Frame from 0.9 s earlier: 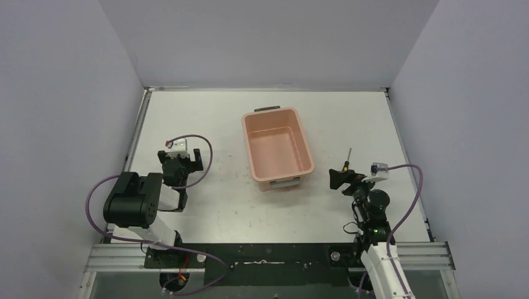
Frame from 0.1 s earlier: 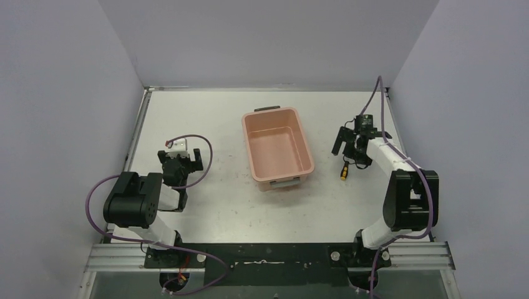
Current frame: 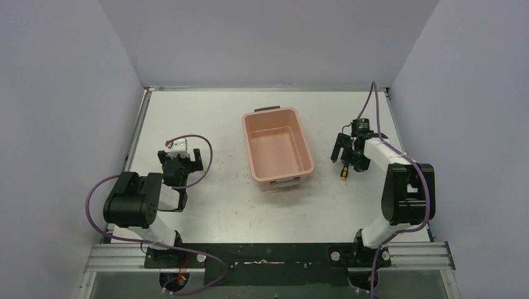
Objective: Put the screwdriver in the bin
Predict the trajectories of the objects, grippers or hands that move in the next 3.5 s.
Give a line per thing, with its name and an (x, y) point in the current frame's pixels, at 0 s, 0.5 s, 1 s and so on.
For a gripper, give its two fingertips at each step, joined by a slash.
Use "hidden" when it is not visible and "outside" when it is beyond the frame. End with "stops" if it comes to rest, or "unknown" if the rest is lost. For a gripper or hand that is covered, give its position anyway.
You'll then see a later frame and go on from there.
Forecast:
screwdriver with black and yellow handle: (346, 165) (347, 165) (314, 88) (282, 149) (274, 163) stops
right gripper: (333, 161)/(358, 170) (344, 167)/(351, 168) (310, 104)/(317, 106) (280, 156)/(287, 155) (268, 170)/(284, 167) (261, 149)/(288, 145) (308, 137)/(334, 139) (331, 162)/(354, 166)

